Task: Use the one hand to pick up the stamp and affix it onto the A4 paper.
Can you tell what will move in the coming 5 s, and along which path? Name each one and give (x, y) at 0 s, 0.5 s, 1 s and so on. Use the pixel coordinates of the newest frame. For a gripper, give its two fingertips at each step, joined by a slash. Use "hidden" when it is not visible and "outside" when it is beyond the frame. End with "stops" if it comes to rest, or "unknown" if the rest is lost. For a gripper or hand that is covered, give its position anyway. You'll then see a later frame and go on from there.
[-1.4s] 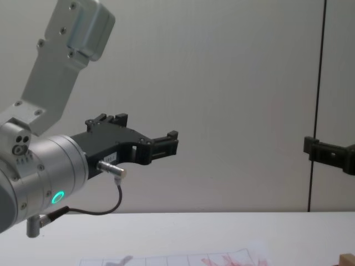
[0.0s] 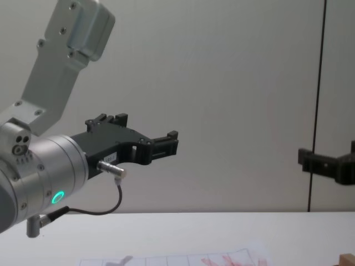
wooden stamp: (349, 264) (349, 264) (349, 264) (349, 264) (349, 264) (349, 264) (349, 265) (349, 265) (348, 265) (346, 265) (337, 246)
right gripper: (302, 157)/(354, 147) (316, 199)/(354, 190) (331, 241)/(354, 232) (340, 265)/(354, 258) outside outside outside outside outside outside (330, 244)/(347, 240)

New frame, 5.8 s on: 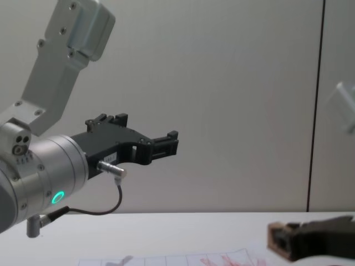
wooden stamp: (282, 242) (248, 265) hidden hidden hidden (260, 252) (276, 204) (320, 225) (330, 253) (334, 261) (338, 264)
A4 paper with grid and red marks: (177, 260) (177, 260) (177, 262) (179, 264) (183, 259) (187, 255) stops
right gripper: (276, 237)/(292, 231) (243, 265)/(260, 265) outside outside outside (254, 254)/(272, 253) (269, 208)/(287, 203) (312, 231)/(330, 225) (322, 259)/(341, 254) (320, 265)/(348, 263) (318, 265)/(354, 265)

